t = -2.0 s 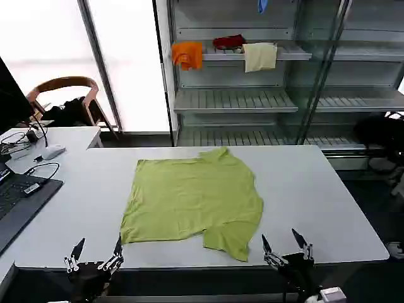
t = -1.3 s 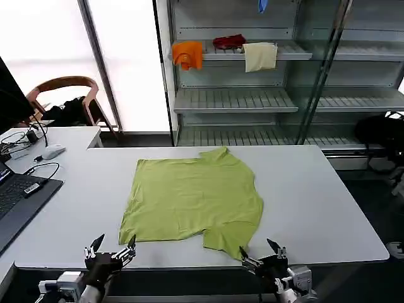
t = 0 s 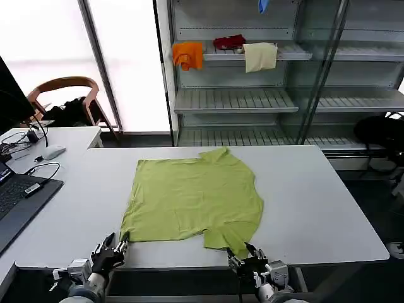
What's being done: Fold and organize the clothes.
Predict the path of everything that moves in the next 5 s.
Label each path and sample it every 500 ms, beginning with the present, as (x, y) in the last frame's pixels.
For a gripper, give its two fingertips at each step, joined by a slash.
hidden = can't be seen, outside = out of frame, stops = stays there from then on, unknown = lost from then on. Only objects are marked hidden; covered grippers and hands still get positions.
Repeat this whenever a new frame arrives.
green T-shirt: (194, 200) (194, 199) (194, 192) (194, 184) stops
robot's left gripper: (118, 237)/(129, 236) (125, 240)/(125, 239) (124, 226)/(124, 226) (121, 192)/(121, 192) (132, 182)/(132, 182) (135, 183)/(135, 183) (122, 187)/(142, 186) (111, 189)/(133, 189) (117, 197)/(139, 197) (121, 202)/(142, 202) (123, 204)/(142, 204)
robot's right gripper: (229, 244)/(242, 241) (234, 239)/(236, 238) (240, 222)/(240, 222) (240, 200)/(240, 200) (238, 184)/(238, 184) (238, 183)/(238, 183) (233, 190)/(250, 182) (244, 185)/(264, 178) (244, 195)/(264, 188) (245, 201)/(262, 195) (247, 204)/(260, 200)

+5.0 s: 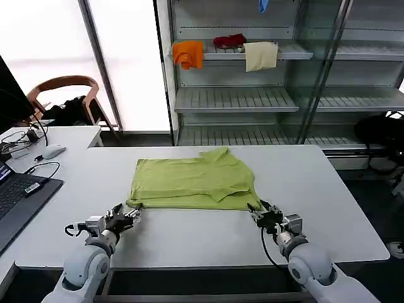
green T-shirt: (194, 182) (194, 182) (193, 185) (191, 193) (188, 206) (185, 222) stops
robot's left gripper: (123, 204)/(142, 204) (135, 205)/(135, 205) (135, 204)/(135, 204) (125, 210)/(125, 210) (118, 232)/(118, 232) (95, 251)/(123, 249) (89, 228)/(119, 227) (107, 193)/(133, 193) (112, 187)/(134, 188) (114, 190)/(134, 190) (120, 195)/(125, 195)
robot's right gripper: (247, 204)/(260, 200) (253, 202)/(253, 202) (253, 204)/(253, 204) (254, 211)/(254, 211) (251, 232)/(251, 232) (243, 256)/(263, 243) (255, 224)/(277, 214) (242, 174)/(260, 168) (212, 172)/(227, 164) (209, 178)/(223, 169) (209, 181)/(221, 173)

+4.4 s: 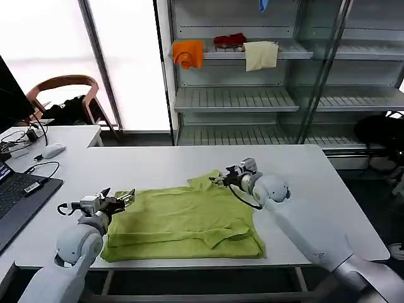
robot's left gripper: (113, 189)/(134, 189) (116, 194)/(128, 194) (124, 197)/(124, 197) (123, 192)/(123, 192) (120, 188)/(120, 188) (122, 194)/(122, 194) (126, 196)/(126, 196) (129, 196)/(129, 196) (129, 196)/(129, 196) (129, 195)/(129, 195) (122, 200)/(122, 200)
robot's right gripper: (209, 178)/(224, 169) (208, 180)/(222, 171) (216, 178)/(216, 178) (214, 171)/(214, 171) (214, 173)/(214, 173) (224, 184)/(224, 184) (218, 176)/(233, 166) (212, 173)/(221, 168) (212, 172)/(212, 172) (215, 167)/(215, 167) (224, 172)/(224, 172)

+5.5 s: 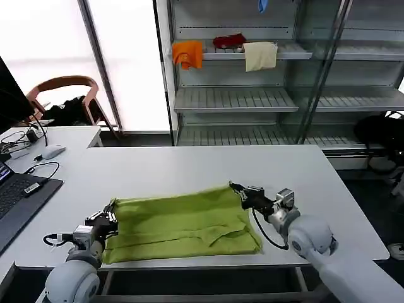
green T-shirt: (183, 226) (183, 230) (184, 233) (183, 234) (181, 235) (180, 235) (180, 235) (181, 234) (183, 233) (177, 231) (140, 227)
robot's left gripper: (114, 204)/(114, 204) (111, 209)/(112, 209) (114, 222)/(115, 222) (112, 224)/(112, 224) (92, 226)/(117, 229) (67, 227)/(95, 230) (77, 228)/(105, 223) (91, 239)/(116, 231) (117, 237)/(117, 237) (116, 225)/(116, 225) (84, 215)/(84, 215)
robot's right gripper: (230, 185)/(230, 185) (235, 198)/(235, 198) (238, 209)/(238, 209) (239, 214)/(239, 214) (240, 217)/(240, 217) (242, 205)/(247, 203) (251, 200)/(272, 194) (267, 195)/(288, 192) (273, 193)/(294, 191) (276, 192)/(298, 190) (274, 188)/(296, 187)

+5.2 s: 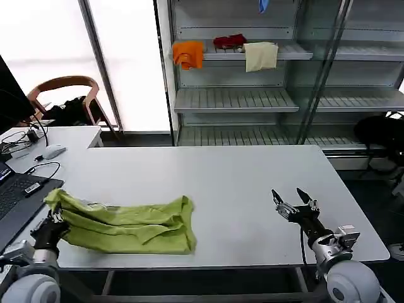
green T-shirt: (125, 226) (139, 226) (149, 226) (152, 228) (152, 228) (152, 228) (152, 228) (152, 228) (153, 228) (157, 227) (134, 223)
robot's left gripper: (61, 206)/(61, 206) (95, 193)/(95, 193) (154, 210)/(154, 210) (158, 209)/(181, 212) (170, 206)/(193, 213) (161, 197)/(187, 203) (112, 215)/(136, 214) (110, 225)/(133, 221) (124, 223)/(132, 221) (133, 222)/(133, 222) (115, 213)/(115, 213)
robot's right gripper: (273, 189)/(295, 187) (272, 190)/(294, 188) (271, 191)/(293, 189) (269, 191)/(290, 189) (267, 192)/(289, 189) (270, 189)/(292, 186) (274, 183)/(297, 181) (285, 180)/(308, 178) (286, 180)/(310, 178) (285, 180)/(309, 177) (282, 177)/(305, 174)

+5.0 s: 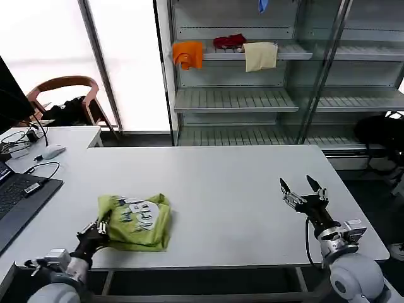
green T-shirt: (134, 223) (73, 202) (92, 204) (140, 206) (168, 207) (171, 210) (171, 210) (171, 210) (172, 209) (179, 207) (205, 204)
robot's left gripper: (115, 213)/(115, 213) (47, 178)/(47, 178) (100, 196)/(100, 197) (155, 194)/(173, 206) (163, 168)/(186, 178) (134, 161)/(162, 169) (130, 187)/(158, 194) (133, 196)/(160, 203) (136, 200)/(162, 206) stops
robot's right gripper: (282, 177)/(305, 174) (278, 175)/(301, 171) (275, 174)/(299, 171) (272, 174)/(296, 171) (262, 176)/(284, 172) (238, 179)/(260, 175) (207, 198)/(227, 194) (195, 207)/(209, 204) (200, 207)/(200, 207) (204, 201)/(204, 201) (226, 194)/(226, 194)

